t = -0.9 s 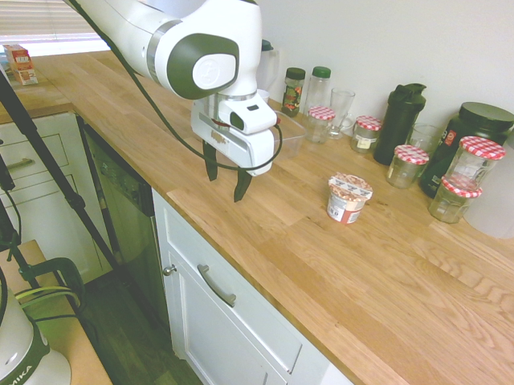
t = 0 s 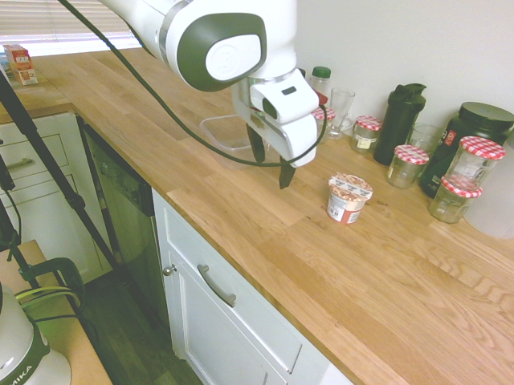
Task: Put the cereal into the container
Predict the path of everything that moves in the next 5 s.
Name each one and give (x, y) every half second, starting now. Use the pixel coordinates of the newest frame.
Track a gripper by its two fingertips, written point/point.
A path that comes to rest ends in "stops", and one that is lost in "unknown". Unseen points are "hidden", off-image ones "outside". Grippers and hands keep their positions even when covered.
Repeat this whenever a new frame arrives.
small cereal cup: (348, 199) (348, 199) (348, 199) (352, 198) (363, 200) (375, 199) (385, 199) (388, 198) (374, 193) (325, 167) (284, 140)
gripper: (287, 184)/(264, 161) (325, 191)/(303, 165) (335, 202)/(313, 177) (347, 203)/(326, 179) (367, 205)/(347, 182) (377, 208)/(357, 186) (391, 208)/(370, 188) (392, 209)/(371, 190) (384, 203)/(369, 190) (338, 179)/(321, 168) (274, 134)/(256, 131)

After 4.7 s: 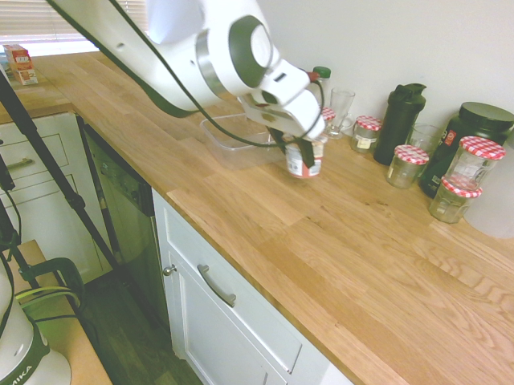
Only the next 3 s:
small cereal cup: (304, 156) (274, 132) (244, 108) (249, 118) (255, 136) (255, 139) (254, 142)
gripper: (315, 165)/(297, 157) (269, 123)/(252, 122) (253, 111)/(235, 112) (258, 120)/(238, 120) (264, 139)/(244, 138) (264, 142)/(244, 141) (266, 143)/(242, 141)

